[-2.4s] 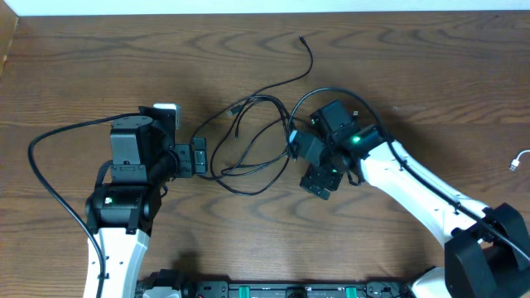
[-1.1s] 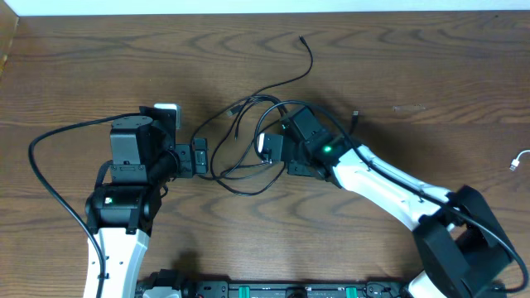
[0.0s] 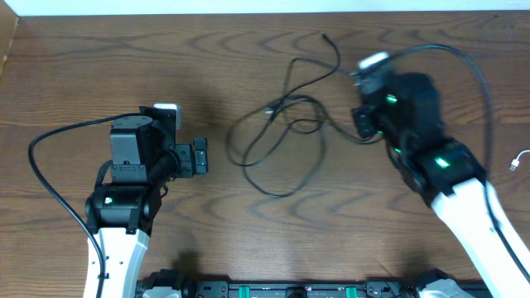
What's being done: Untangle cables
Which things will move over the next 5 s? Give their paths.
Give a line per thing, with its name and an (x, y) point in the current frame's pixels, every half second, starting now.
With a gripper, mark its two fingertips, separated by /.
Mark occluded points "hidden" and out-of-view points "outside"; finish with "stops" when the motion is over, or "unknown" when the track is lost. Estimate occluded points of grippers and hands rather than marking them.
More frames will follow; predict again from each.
thin black cable: (293, 128) (320, 128) (320, 128) (320, 129) (320, 129) (320, 129) (320, 129) (320, 129) (320, 129) (316, 129) (304, 130)
long black cable: (308, 113) (353, 101) (355, 100) (355, 100) (354, 102) (354, 102) (353, 102) (351, 103) (348, 104) (346, 106) (327, 108)
robot's left gripper: (161, 138)/(204, 141) (161, 138)/(205, 141) (161, 138)/(205, 141) (161, 138)/(205, 141) (198, 143)/(234, 152) (244, 160)/(269, 180) (270, 132)/(287, 171) (291, 137)/(304, 175) (297, 153)/(299, 158) (292, 148)/(293, 150) (202, 95)/(203, 96)
robot's right gripper: (363, 87)/(363, 87) (417, 67)/(417, 67) (424, 56)/(424, 56) (417, 66)/(417, 66) (415, 66)/(415, 66) (412, 66)/(412, 66) (405, 67)/(405, 67) (399, 71)/(399, 71) (395, 72)/(395, 72) (395, 75)/(395, 75) (420, 82)/(420, 82)

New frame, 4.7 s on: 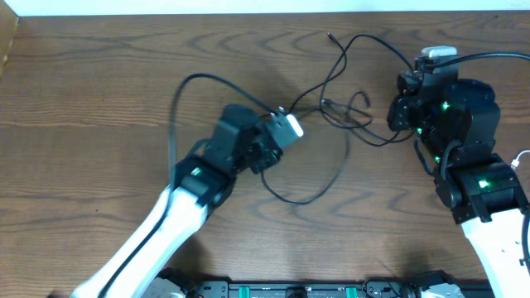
thin black cable: (313, 128) (299, 131) (294, 135) (287, 140) (280, 145) (286, 154) (299, 164) (313, 175) (314, 176) (317, 177) (320, 177)
long black cable: (345, 106) (318, 108) (309, 113) (297, 121) (286, 129) (284, 135) (289, 140) (294, 145) (296, 145) (307, 137) (317, 129)
robot's left gripper: (278, 128)/(279, 129) (163, 92)/(165, 92) (121, 96)/(123, 96) (81, 108)/(83, 108) (27, 133)/(29, 132) outside/(1, 153) outside/(1, 153) outside outside (38, 146)/(81, 122) (82, 165)/(121, 145)
robot's right gripper: (400, 78)/(400, 78) (431, 84)/(431, 84) (460, 91)/(460, 91) (474, 95)/(474, 95) (484, 98)/(484, 98) (513, 111)/(513, 111) outside outside outside outside outside

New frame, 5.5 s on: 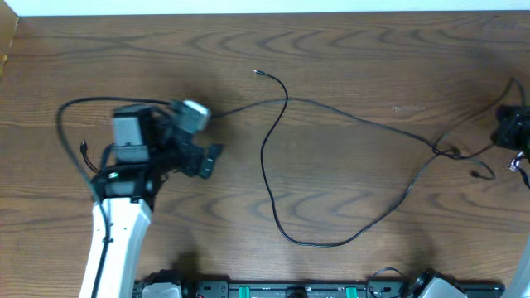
thin black cable: (323, 177) (325, 173) (320, 171) (315, 168) (309, 165) stops
long black cable: (327, 121) (306, 113) (294, 109) (284, 107) (273, 104) (269, 105) (269, 106) (276, 105) (288, 104) (293, 103) (283, 105)
robot's left gripper: (186, 124)/(221, 146) (247, 121)/(270, 153) (294, 121)/(309, 158) (319, 109)/(332, 149) (330, 112)/(341, 153) (337, 98)/(350, 139) (345, 112)/(347, 117) (332, 111)/(333, 112) (271, 95)/(272, 97) (261, 93)/(262, 93) (310, 97)/(327, 133)
robot's right gripper: (500, 107)/(500, 107) (453, 93)/(453, 93) (435, 88)/(435, 88) (392, 94)/(392, 94) (369, 93)/(369, 93) (370, 94)/(370, 94) (366, 97)/(366, 97) (369, 95)/(369, 95) (414, 76)/(414, 76) (431, 74)/(431, 74) (397, 76)/(397, 76)

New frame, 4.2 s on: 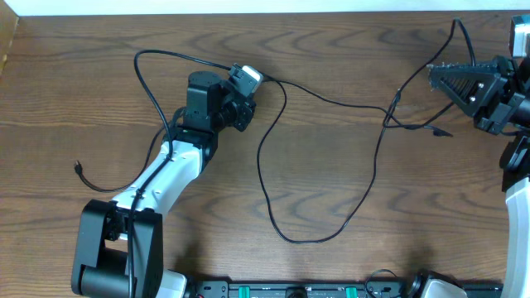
thin black cable: (312, 163) (311, 163) (307, 165) (304, 164) (302, 163) (298, 160) (294, 157) (292, 152) (295, 155) (298, 158) (299, 158)
long black cable: (294, 103) (292, 103) (278, 105) (270, 107) (267, 106) (263, 104) (258, 101) (244, 99) (201, 116) (181, 128) (181, 130)
robot's left gripper: (252, 89)/(253, 90) (280, 91)/(297, 114) (317, 98)/(334, 135) (322, 92)/(340, 130) (343, 119)/(344, 121) (312, 99)/(313, 100) (296, 96)/(297, 98) (255, 78)/(256, 79) (229, 67)/(230, 68) stops
robot's right gripper: (431, 74)/(431, 74) (424, 73)/(424, 73) (380, 79)/(380, 79) (364, 88)/(364, 88) (363, 87)/(363, 87) (366, 82)/(366, 82) (386, 75)/(386, 75) (414, 68)/(414, 68) (410, 79)/(411, 79) (377, 104)/(388, 103) (317, 139)/(335, 127)

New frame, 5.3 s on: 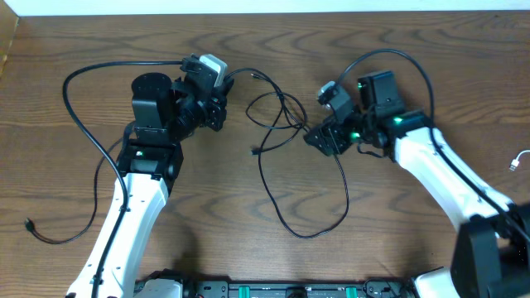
thin black cable: (299, 158) (299, 158) (298, 158) (298, 158) (298, 158) (298, 159) (299, 159) (300, 158) (301, 158) (304, 162) (308, 167)
long black cable: (181, 132) (170, 137) (165, 140) (165, 141) (164, 142) (164, 142) (167, 140) (178, 134) (189, 128) (198, 123) (206, 119)
robot's left gripper: (229, 78)/(230, 79) (206, 87)/(208, 88) (197, 90)/(199, 90) (196, 98)/(198, 98) (199, 99)/(200, 100) (199, 101)/(200, 101) (199, 102)/(200, 103) (199, 102)/(200, 103) (199, 104)/(201, 105) (193, 107)/(194, 107) (175, 107)/(177, 107)
robot's right gripper: (304, 136)/(321, 123) (283, 133)/(295, 119) (288, 125)/(288, 125) (281, 129)/(288, 115) (280, 129)/(284, 117) (276, 123)/(276, 121) (276, 123)/(276, 123) (292, 98)/(292, 98) (345, 78)/(345, 78) (407, 75)/(407, 75) (428, 76)/(428, 76)

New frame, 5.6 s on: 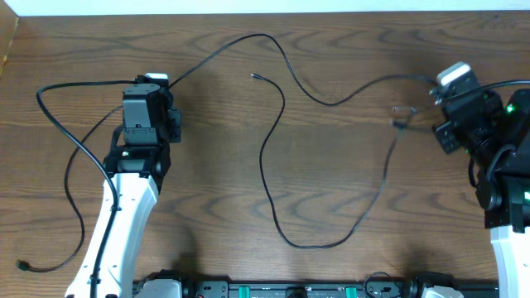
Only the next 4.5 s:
thin black cable: (312, 172) (318, 188) (317, 188) (318, 181) stops
long black cable: (215, 113) (217, 128) (216, 131) (223, 146) (217, 131) (199, 120) (167, 119) (156, 129) (154, 134) (159, 137)
robot's left gripper: (152, 109)/(154, 109) (156, 108)/(157, 108) (160, 108)/(162, 108) (167, 108)/(168, 108) (167, 107)/(169, 108) (168, 108)/(169, 108) (168, 109)/(169, 109) (168, 112)/(170, 112) (168, 112)/(170, 112) (152, 113)/(186, 116)
robot's right gripper: (440, 94)/(440, 94) (462, 137)/(462, 137) (469, 135)/(469, 135) (426, 165)/(426, 165) (438, 122)/(438, 122) (398, 88)/(398, 88) (300, 82)/(300, 82) (231, 137)/(244, 118) (249, 134)/(272, 108) (282, 154)/(308, 127)

